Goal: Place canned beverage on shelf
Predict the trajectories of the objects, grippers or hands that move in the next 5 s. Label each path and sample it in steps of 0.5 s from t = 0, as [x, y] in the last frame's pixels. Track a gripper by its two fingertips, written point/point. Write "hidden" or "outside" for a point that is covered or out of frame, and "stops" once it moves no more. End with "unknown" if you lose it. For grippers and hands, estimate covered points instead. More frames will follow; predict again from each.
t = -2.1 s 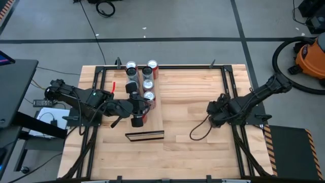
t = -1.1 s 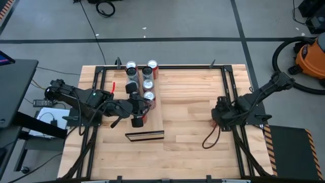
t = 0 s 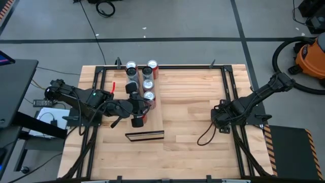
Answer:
robot's right gripper: [219, 125]/[220, 113] [209, 119]/[217, 112] [207, 118]/[211, 108] [207, 119]/[207, 106] [211, 121]/[204, 109] [213, 122]/[206, 111] [208, 121]/[208, 110] [201, 121]/[205, 110] [207, 121]/[202, 109] [207, 119]/[202, 109] [201, 120]/[204, 109]

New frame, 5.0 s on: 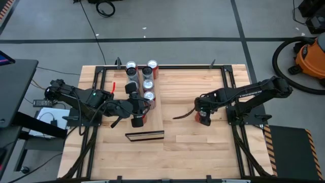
red soda can: [201, 116] [201, 116] [200, 117] [200, 118] [200, 118] [199, 121] [197, 126] [194, 128] [193, 128] [191, 125] [189, 121]
robot's right gripper: [201, 120]/[204, 109] [206, 120]/[198, 109] [203, 119]/[201, 108] [201, 122]/[202, 110] [209, 120]/[202, 109] [209, 127]/[206, 116] [209, 142]/[204, 130] [206, 135]/[204, 123] [197, 133]/[197, 120] [194, 132]/[194, 119] [194, 130]/[192, 118]

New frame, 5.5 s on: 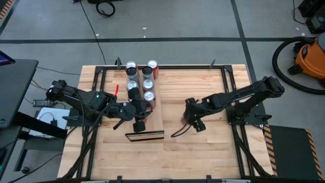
red soda can: [187, 118] [180, 118] hidden [180, 116] [178, 113] [178, 113] [178, 113] [177, 113] [178, 116] stops
robot's right gripper: [189, 124]/[186, 113] [182, 124]/[177, 114] [183, 125]/[178, 115] [185, 123]/[180, 110] [188, 110]/[185, 98] [185, 118]/[184, 105] [177, 117]/[180, 105] [177, 116]/[179, 104] [180, 121]/[177, 110] [181, 122]/[177, 110] [183, 119]/[181, 106]

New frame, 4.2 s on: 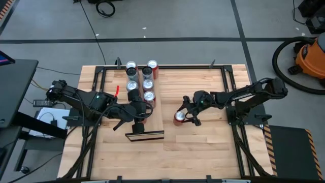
red soda can: [179, 118] [179, 117] [179, 115] [178, 114] [176, 110] [174, 106] [160, 112] [156, 114] stops
robot's left gripper: [151, 108]/[152, 113] [151, 108]/[152, 113] [151, 108]/[152, 113] [151, 108]/[152, 113] [151, 108]/[152, 113] [148, 104]/[149, 109] [144, 105]/[145, 110] [143, 108]/[144, 113] [148, 107]/[149, 112] stops
robot's right gripper: [182, 123]/[177, 112] [181, 121]/[177, 108] [184, 120]/[181, 107] [177, 122]/[176, 110] [176, 121]/[175, 111] [171, 113]/[170, 101] [158, 121]/[155, 109] [155, 123]/[151, 111] [155, 123]/[150, 109] [160, 122]/[155, 108] [158, 121]/[153, 108]

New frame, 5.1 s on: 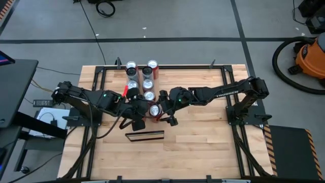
robot's left gripper: [146, 106]/[147, 111] [144, 110]/[144, 115] [148, 111]/[148, 116] [148, 109]/[148, 114] [146, 110]/[147, 115] [146, 110]/[146, 115] [146, 109]/[146, 114] [141, 101]/[142, 106] [129, 101]/[129, 106] [126, 105]/[126, 110] [128, 111]/[128, 115]
robot's right gripper: [157, 121]/[153, 107] [157, 123]/[152, 109] [155, 122]/[150, 108] [154, 120]/[149, 105] [166, 120]/[162, 106] [170, 129]/[164, 115] [165, 130]/[159, 117] [177, 121]/[172, 106] [190, 110]/[188, 95] [195, 107]/[194, 92] [203, 104]/[203, 90]

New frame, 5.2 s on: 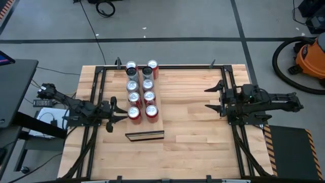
robot's right gripper: [204, 105]/[204, 91] [205, 106]/[204, 94] [206, 106]/[206, 94] [202, 102]/[204, 91] [203, 95]/[208, 84] stops

